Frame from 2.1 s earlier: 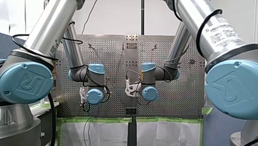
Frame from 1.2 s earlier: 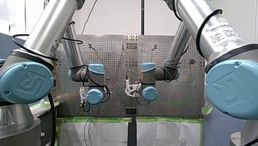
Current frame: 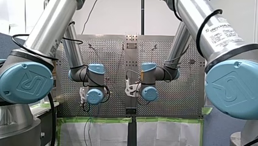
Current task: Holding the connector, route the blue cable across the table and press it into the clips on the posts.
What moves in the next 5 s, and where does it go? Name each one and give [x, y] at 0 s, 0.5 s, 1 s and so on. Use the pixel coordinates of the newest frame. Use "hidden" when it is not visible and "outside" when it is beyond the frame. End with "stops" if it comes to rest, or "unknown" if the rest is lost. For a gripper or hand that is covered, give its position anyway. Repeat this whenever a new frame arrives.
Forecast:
blue cable: [92, 115] [92, 115] [92, 115] [92, 115] [92, 116] [92, 116] [92, 117] [92, 116] [92, 111] [91, 106] [90, 101]
robot's left gripper: [105, 88] [105, 88] [105, 88] [105, 88] [104, 92] [104, 92] [104, 92] [106, 90] [101, 84] [99, 71] [95, 59]
robot's right gripper: [138, 87] [138, 87] [138, 87] [138, 87] [138, 87] [137, 88] [136, 98] [135, 98] [127, 81] [122, 60] [119, 57]

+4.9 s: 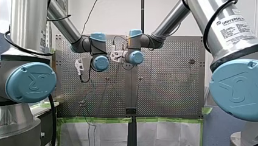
blue cable: [91, 101] [87, 98] [82, 94] [80, 93] [79, 92] [78, 92] stops
robot's left gripper: [95, 61] [90, 54] [83, 46] [82, 47] [81, 44] [77, 44] [80, 44] [81, 46] [82, 47] [83, 46] [84, 49]
robot's right gripper: [119, 57] [115, 53] [113, 50] [109, 48] [108, 49] [107, 43] [107, 43] [106, 45] [108, 47] [109, 46] [110, 41]

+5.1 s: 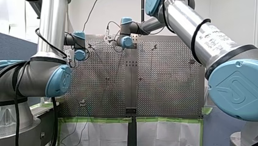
blue cable: [76, 93] [77, 93] [78, 94] [79, 95] [81, 94] [81, 94] [82, 94] [83, 94] stops
robot's left gripper: [84, 50] [82, 51] [81, 54] [85, 55] [85, 52] [86, 47] [93, 46] [101, 48] [108, 50] [104, 51] [102, 52]
robot's right gripper: [111, 41] [110, 41] [110, 51] [113, 59] [117, 61] [119, 62] [120, 62] [122, 62] [123, 63] stops

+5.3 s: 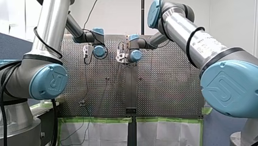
blue cable: [85, 93] [85, 93] [84, 93] [84, 94] [81, 96] [79, 95] [79, 92] [79, 90] stops
robot's left gripper: [101, 50] [102, 51] [102, 52] [100, 54] [99, 59] [98, 71] [98, 77] [101, 82] [100, 78] [101, 77] [100, 79]
robot's right gripper: [124, 62] [124, 62] [123, 62] [123, 67] [121, 70] [122, 71] [122, 78] [124, 78] [125, 76] [127, 75] [128, 75]

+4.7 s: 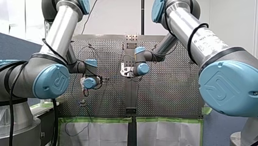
robot's left gripper: [101, 79] [99, 79] [99, 79] [98, 81] [99, 79] [101, 77] [108, 75] [117, 77] [118, 79] [118, 78] [117, 80]

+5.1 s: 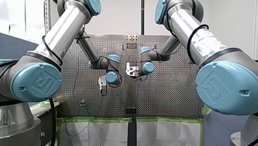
blue cable: [81, 88] [81, 88] [81, 88] [81, 88] [81, 88] [82, 86] [83, 82] [83, 80] stops
robot's left gripper: [118, 80] [118, 80] [118, 77] [117, 76] [117, 76] [118, 67] [117, 58] [116, 46] [117, 44] [116, 46] [116, 47]
robot's right gripper: [132, 75] [132, 75] [133, 75] [133, 75] [134, 74] [135, 64] [135, 55] [136, 44] stops

